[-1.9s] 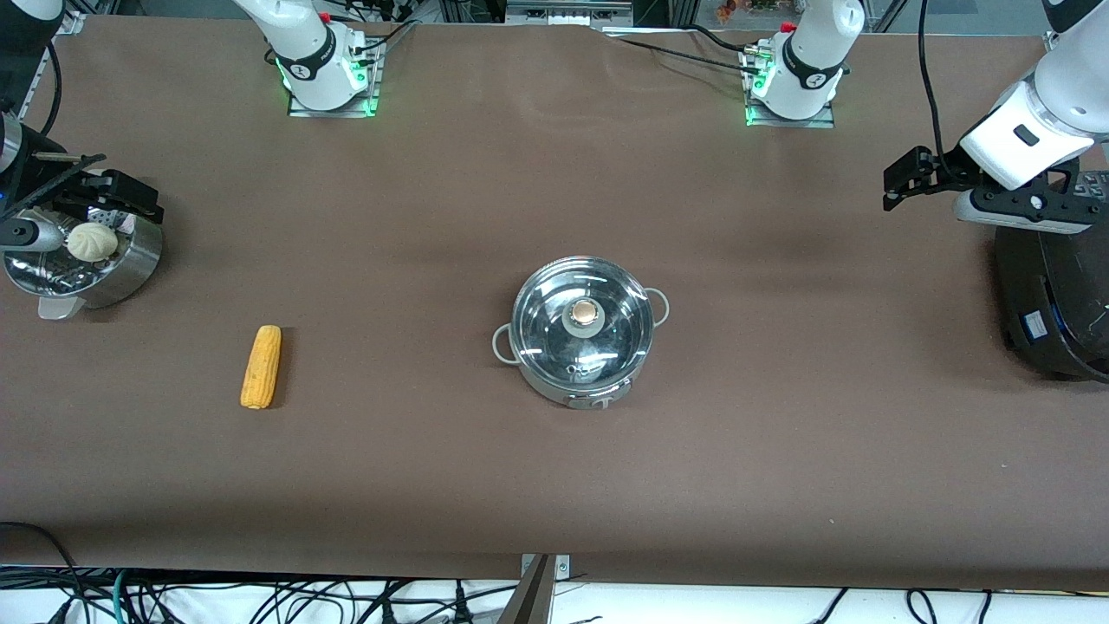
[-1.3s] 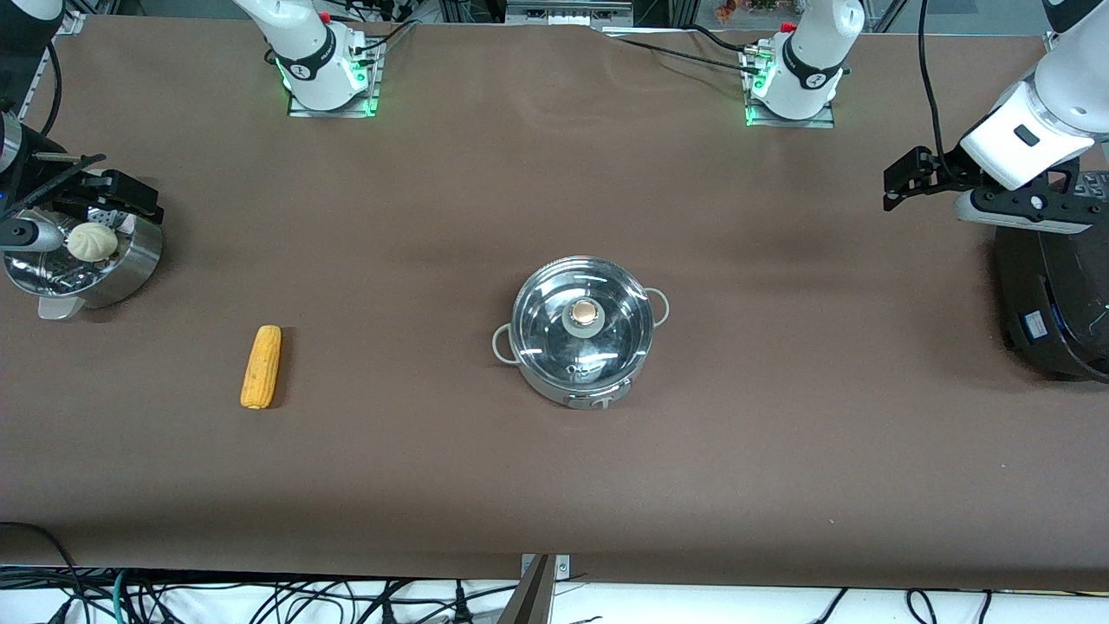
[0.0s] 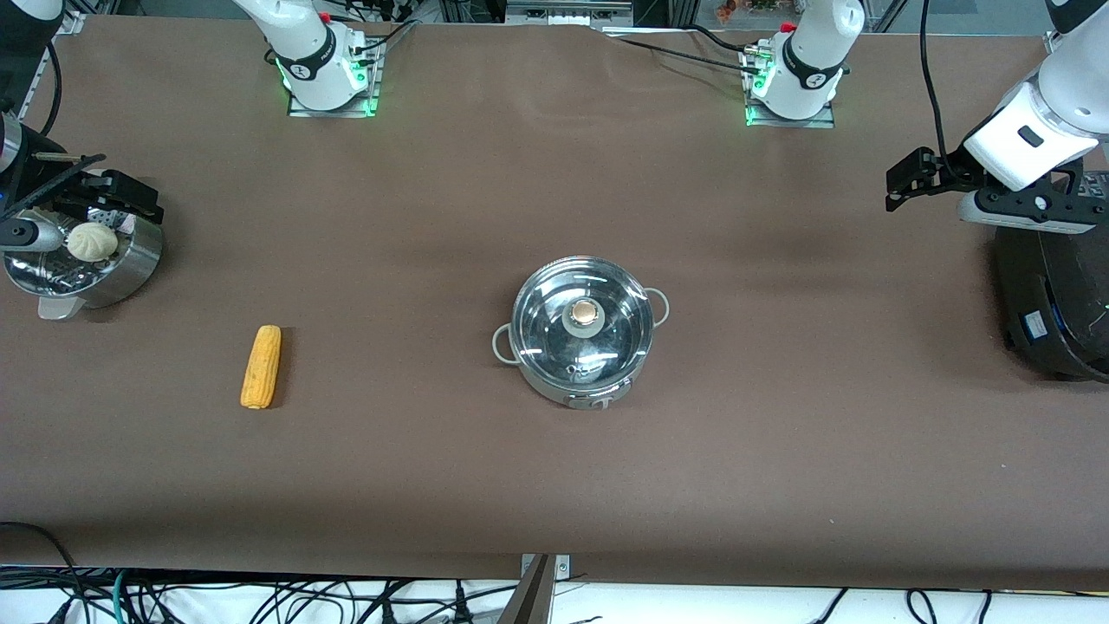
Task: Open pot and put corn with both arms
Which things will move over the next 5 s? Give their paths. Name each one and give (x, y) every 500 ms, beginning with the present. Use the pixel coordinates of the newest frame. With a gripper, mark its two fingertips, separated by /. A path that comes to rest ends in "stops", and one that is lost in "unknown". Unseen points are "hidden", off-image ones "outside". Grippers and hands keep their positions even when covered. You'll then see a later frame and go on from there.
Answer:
robot's left gripper: (891, 205)/(959, 213) (891, 205)/(960, 213) (891, 205)/(960, 214) (891, 205)/(960, 214) (891, 205)/(960, 214) (863, 203)/(931, 215) (712, 229)/(777, 243) (601, 272)/(659, 287) (569, 306)/(620, 319) (558, 306)/(608, 320) (566, 312)/(597, 322)
robot's right gripper: (88, 215)/(157, 218) (88, 215)/(157, 218) (97, 233)/(164, 235) (123, 264)/(185, 266) (179, 330)/(233, 332) (210, 354)/(259, 356) (210, 355)/(257, 356) (218, 354)/(263, 355) (230, 360)/(274, 359) (253, 361)/(273, 361) (251, 368)/(265, 368)

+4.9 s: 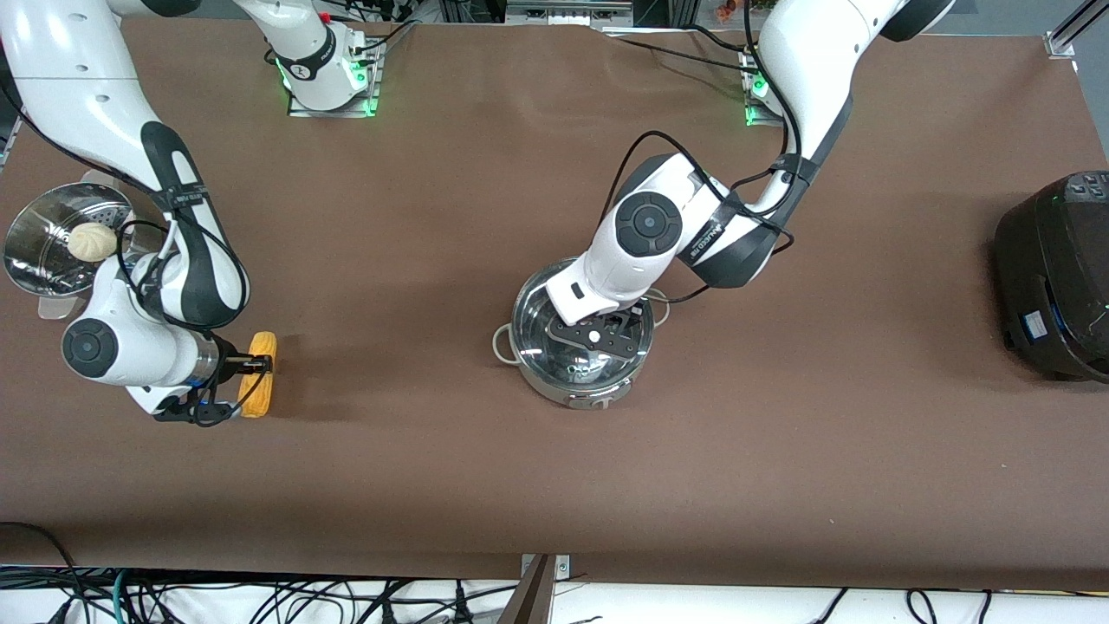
yellow corn cob: (258, 374) (229, 367) (224, 360) (321, 350) (468, 330) (557, 325) (576, 333) (587, 331) (600, 326) stops
glass pot lid with knob: (582, 322) (582, 322) (595, 311) (681, 292) (803, 291) (840, 321) (825, 330) stops
robot's left gripper: (566, 311)/(601, 323) (566, 312)/(594, 320) (570, 298)/(598, 304) (657, 276)/(690, 278) (806, 276)/(841, 284) (847, 317)/(876, 327) (825, 321)/(848, 332) (819, 321)/(840, 331) (824, 319)/(866, 339) (831, 283)/(889, 297) (888, 221)/(960, 231)
robot's right gripper: (252, 367)/(266, 367) (224, 360)/(240, 359) (207, 352)/(225, 351) (306, 342)/(323, 341) (473, 324)/(490, 323) (548, 312)/(565, 310) (568, 324)/(583, 322) (558, 327)/(594, 324) (521, 335)/(575, 329) (359, 325)/(422, 321) (243, 297)/(309, 303)

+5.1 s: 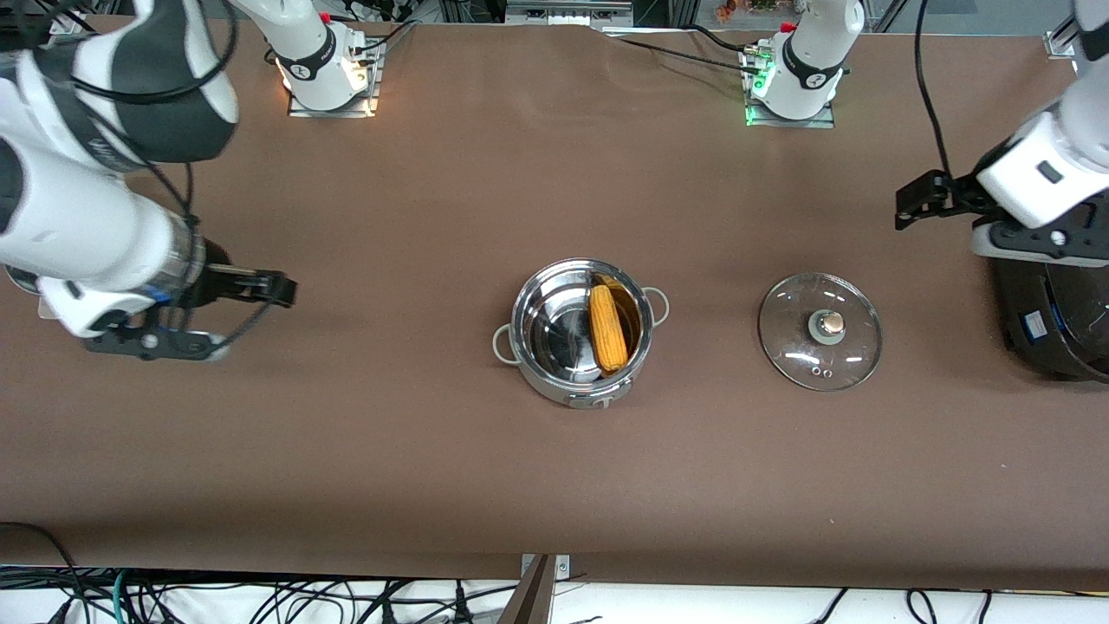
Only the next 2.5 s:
robot's left gripper: (900, 222)/(972, 230) (928, 243)/(993, 246) (909, 217)/(977, 220) stops
robot's right gripper: (217, 293)/(284, 300) (107, 239)/(170, 256) (84, 193)/(149, 211) (85, 200)/(152, 207) (88, 215)/(155, 219) (88, 217)/(155, 221)

